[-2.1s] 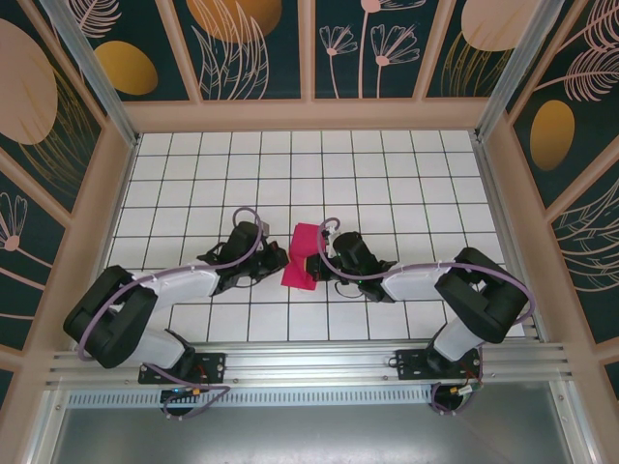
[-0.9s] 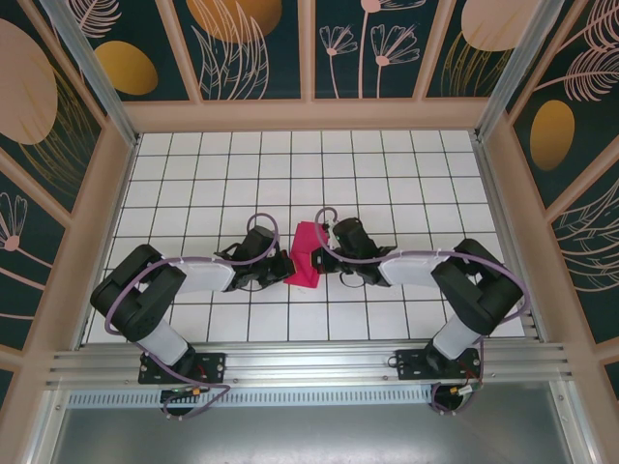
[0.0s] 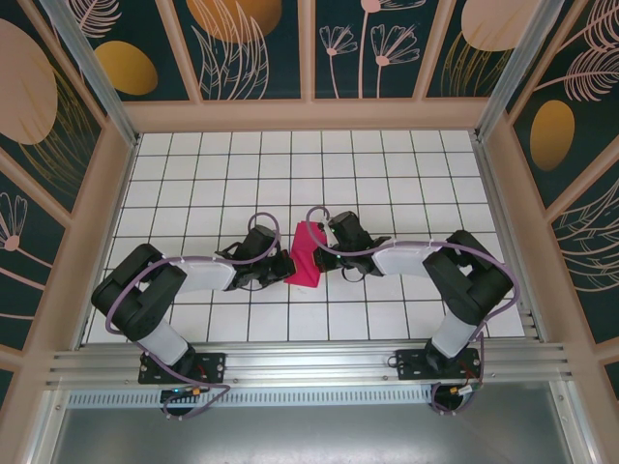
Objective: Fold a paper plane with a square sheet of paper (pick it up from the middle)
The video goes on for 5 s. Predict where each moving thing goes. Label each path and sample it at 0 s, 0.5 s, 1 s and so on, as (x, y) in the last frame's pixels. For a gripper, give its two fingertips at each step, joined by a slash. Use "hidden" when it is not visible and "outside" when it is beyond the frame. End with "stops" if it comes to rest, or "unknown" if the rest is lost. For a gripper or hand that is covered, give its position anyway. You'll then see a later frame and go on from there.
robot's left gripper: (293, 270)/(293, 270) (293, 269)/(294, 269) (293, 269)/(294, 269) (293, 269)/(293, 269) (297, 249)/(297, 249) (306, 248)/(306, 248) (304, 255)/(304, 255) (302, 249)/(302, 248) (301, 243)/(302, 243) (297, 248)/(298, 248) (297, 242)/(299, 242)

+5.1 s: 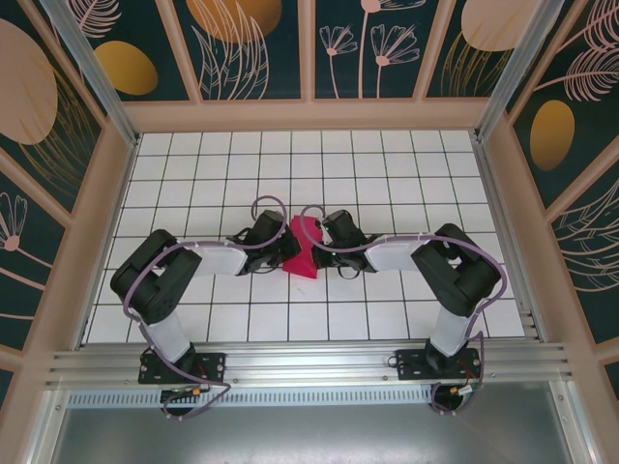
robot's right gripper: (315, 254)/(316, 254) (315, 254)/(315, 254) (313, 243)/(320, 242) (302, 258)/(303, 258) (301, 262)/(302, 262) (301, 264)/(302, 264) (304, 271)/(304, 271) (301, 270)/(302, 270) (307, 276)/(307, 276) stops

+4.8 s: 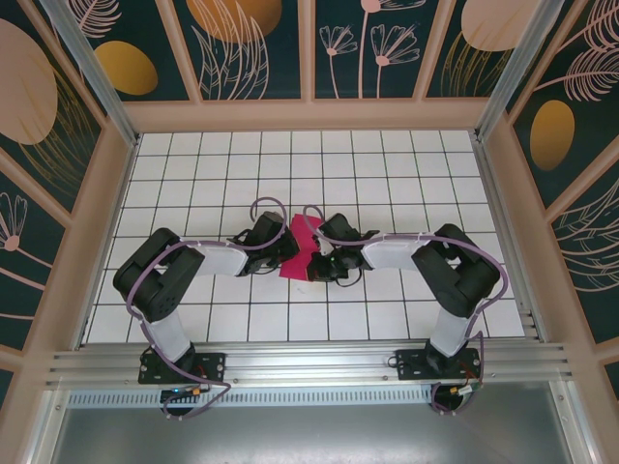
robot's left gripper: (295, 248)/(295, 248) (295, 248)/(295, 248) (295, 248)/(295, 248) (295, 248)/(295, 248) (295, 248)/(295, 248) (295, 248)/(295, 248) (295, 248)/(295, 248) (295, 247)/(295, 247) (292, 249)/(294, 247) (301, 251)/(301, 251) (303, 261)/(303, 261)
robot's right gripper: (309, 278)/(310, 278) (310, 280)/(311, 280) (307, 269)/(308, 269) (301, 266)/(301, 266) (301, 268)/(302, 268) (307, 276)/(308, 276) (313, 282)/(314, 282) (306, 270)/(306, 270) stops

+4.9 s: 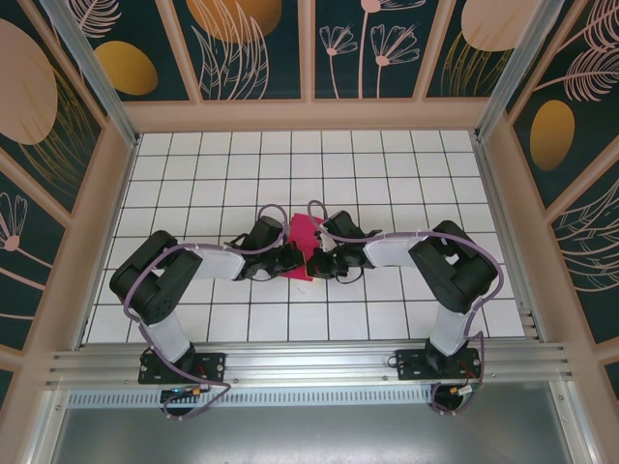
red paper sheet: (301, 246) (301, 246) (301, 246) (301, 246) (301, 245) (301, 245) (301, 246) (300, 246) (300, 246) hidden (316, 250)
robot's left gripper: (303, 262)/(303, 262) (299, 257)/(299, 257) (290, 248)/(290, 247) (275, 237)/(275, 237) (287, 223)/(287, 222) (295, 235)/(296, 235) (294, 244)/(294, 244) (294, 245)/(294, 245) (291, 244)/(291, 243) (263, 219)/(264, 218) (230, 227)/(232, 225)
robot's right gripper: (308, 274)/(308, 274) (308, 274)/(308, 274) (308, 274)/(308, 274) (307, 273)/(308, 273) (310, 244)/(319, 246) (311, 253)/(322, 257) (307, 253)/(318, 258) (304, 252)/(312, 255) (306, 252)/(306, 253) (332, 218)/(333, 218) (337, 256)/(338, 255)

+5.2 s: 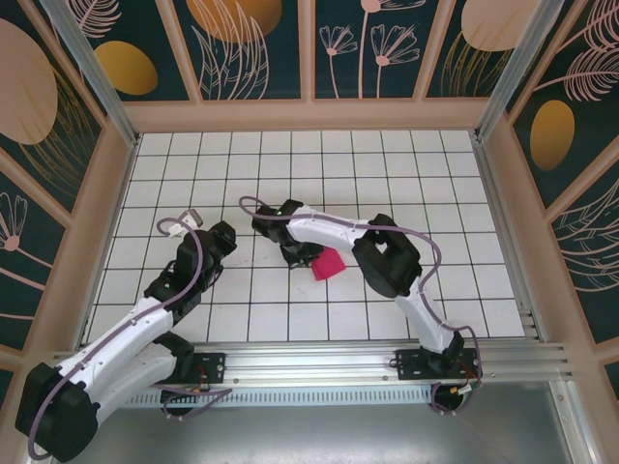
red paper sheet: (316, 250) (304, 245) (305, 245) (307, 245) (307, 245) (308, 245) (312, 246) stops
robot's left gripper: (224, 227)/(227, 225) (239, 234)/(244, 231) (283, 225)/(285, 224) (288, 232)/(290, 230) (289, 235)/(291, 234) (292, 236)/(294, 235) (296, 237)/(298, 236) (299, 237)/(301, 237) (300, 237)/(302, 237) stops
robot's right gripper: (313, 257)/(314, 257) (292, 241)/(312, 239) (340, 222)/(368, 232) (324, 239)/(341, 245) (310, 243)/(324, 248) (310, 245)/(324, 250) (317, 248)/(331, 254) (320, 252)/(332, 258) (319, 251)/(329, 256) (320, 244)/(327, 248) (325, 245)/(326, 246)

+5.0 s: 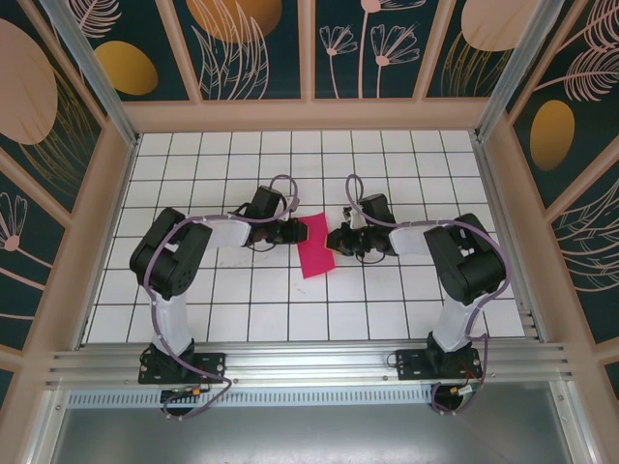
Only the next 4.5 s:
red paper sheet: (315, 246) (315, 246) (314, 246) (313, 246) (313, 244) (312, 243) (310, 249) (312, 255) (313, 261) (313, 264)
robot's left gripper: (302, 235)/(307, 234) (297, 243)/(312, 248) (316, 259)/(334, 273) (319, 263)/(325, 268) (321, 262)/(321, 262) (317, 262)/(317, 262) (319, 270)/(319, 270) (321, 271)/(321, 271) (320, 274)/(320, 275) (313, 275)/(313, 275)
robot's right gripper: (325, 245)/(326, 246) (325, 246)/(325, 246) (325, 248)/(325, 249) (323, 247)/(324, 247) (324, 246)/(328, 249) (332, 226)/(336, 228) (318, 226)/(320, 227) (314, 238)/(317, 239) (314, 245)/(316, 246) (314, 245)/(316, 246)

